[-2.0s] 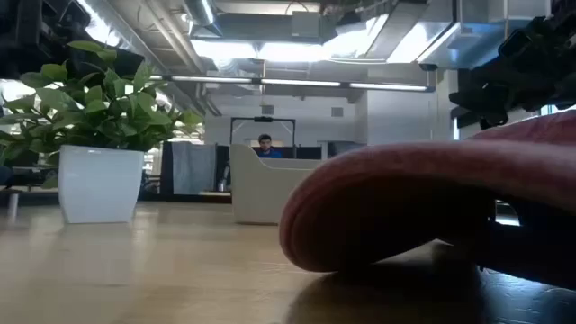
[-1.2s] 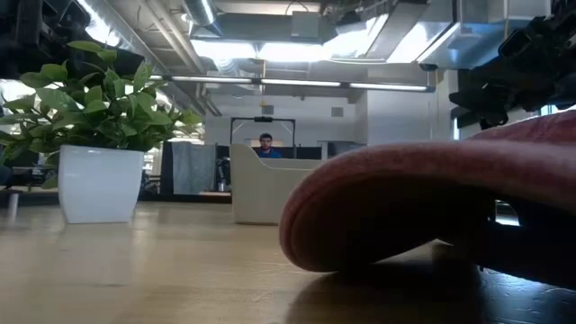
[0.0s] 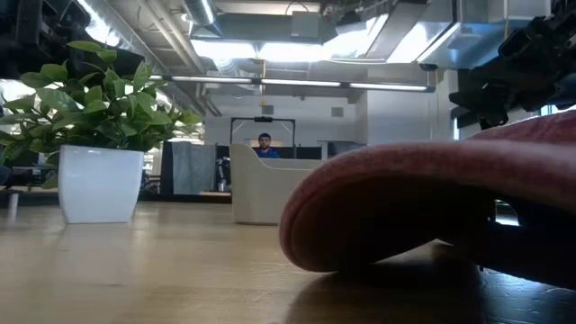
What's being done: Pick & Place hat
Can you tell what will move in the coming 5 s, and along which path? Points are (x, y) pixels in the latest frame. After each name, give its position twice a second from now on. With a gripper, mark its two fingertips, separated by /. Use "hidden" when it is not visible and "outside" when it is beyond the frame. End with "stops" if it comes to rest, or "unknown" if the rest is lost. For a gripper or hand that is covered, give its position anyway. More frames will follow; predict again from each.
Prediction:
pink baseball cap: (459, 193) (459, 193) (459, 193) (459, 193) (459, 193) (459, 193) (459, 193) (459, 193) (460, 193) (460, 193) (480, 197)
robot's right gripper: (468, 76)/(449, 98) (461, 76)/(446, 99) (442, 82)/(440, 108) (439, 91)/(444, 112) (439, 81)/(443, 104) (442, 58)/(444, 94) outside/(430, 20) (467, 22)/(479, 84) outside outside outside

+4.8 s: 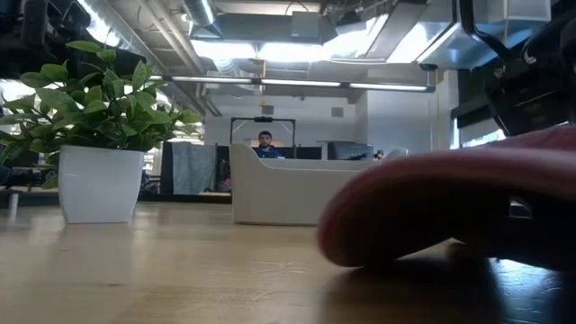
pink baseball cap: (479, 197) (482, 197) (491, 134) (457, 44) (371, 16) (335, 86) (324, 124) (319, 133) (316, 141) (313, 155) (311, 161)
robot's right gripper: outside outside (537, 54)/(536, 55) outside outside (337, 40)/(337, 39) (328, 84)/(327, 84) (319, 86)/(319, 86) (314, 109)/(314, 108) (307, 128)/(307, 128) (300, 127)/(299, 124)

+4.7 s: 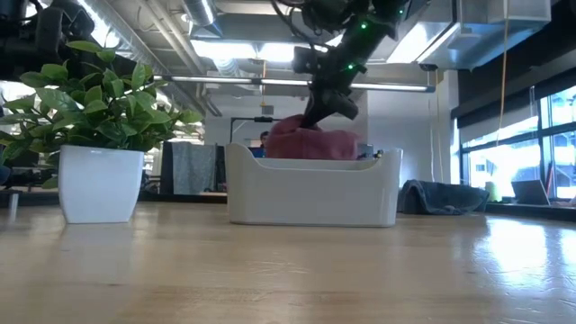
robot's right gripper: (302, 126)/(302, 125) (302, 127)/(301, 121) (326, 102)/(329, 97) (398, 109)/(415, 116) (423, 155)/(442, 164) (432, 174)/(449, 183) (439, 202)/(456, 209) (442, 209)/(458, 215) stops

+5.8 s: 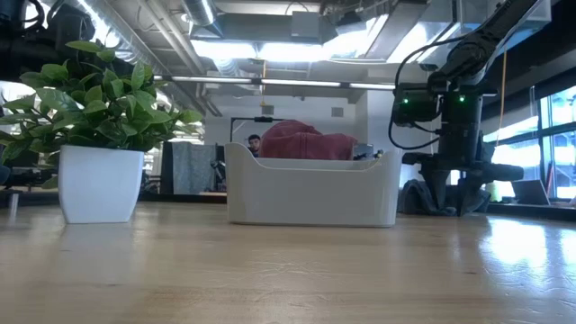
dark grey baseball cap: (439, 198) (439, 198) (440, 198) (433, 197) (428, 197) (427, 197) (425, 196) (426, 196) (442, 175) (458, 158) (456, 192)
robot's right gripper: (437, 210)/(455, 216) (440, 211)/(447, 214) (449, 213)/(450, 213) (453, 217)/(453, 217) (453, 217)/(455, 217) (453, 217)/(455, 217) (450, 217)/(452, 218) (447, 217)/(448, 217) (453, 151)/(454, 151) (412, 28)/(412, 28) (411, 25)/(412, 25)

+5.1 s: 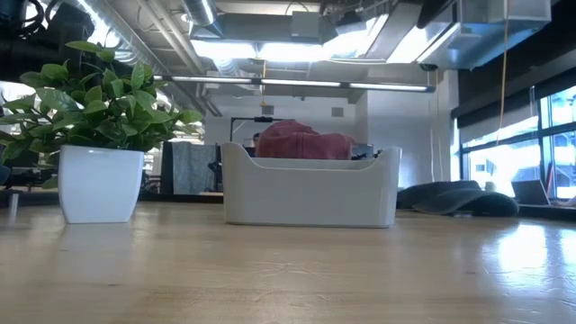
dark grey baseball cap: (455, 199) (455, 199) (455, 199) (455, 199) (455, 199) (455, 199) (454, 199) (452, 168) (428, 96) (365, 33) (319, 51)
robot's right gripper: (417, 28)/(417, 28) (423, 40)/(431, 39) (434, 105)/(449, 102) (450, 157)/(465, 154) (449, 161)/(465, 158) (460, 185)/(477, 179) (460, 196)/(466, 194) (462, 165)/(463, 165) (432, 78)/(432, 78) (390, 6)/(390, 6) (359, 26)/(360, 27)

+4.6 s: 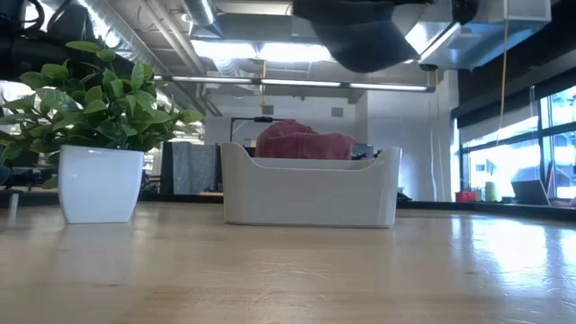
dark grey baseball cap: (353, 20) (311, 59) (292, 112) (300, 120) (316, 139) (317, 153) stops
robot's left gripper: (152, 87)/(154, 78) (152, 89)/(154, 80) (152, 89)/(154, 80) (152, 89)/(154, 81) (152, 89)/(154, 81) (153, 86)/(153, 77) (155, 75)/(152, 60) (159, 97)/(160, 85) (157, 104)/(157, 91) (156, 109)/(156, 98) (155, 111)/(156, 100)
robot's right gripper: (384, 3)/(384, 3) (351, 37)/(352, 38) (331, 87)/(332, 88) (325, 86)/(329, 90) (324, 86)/(330, 92) (319, 73)/(334, 88) outside (330, 24)/(330, 40) (285, 92)/(287, 98) (301, 123)/(302, 126) (321, 130)/(321, 132)

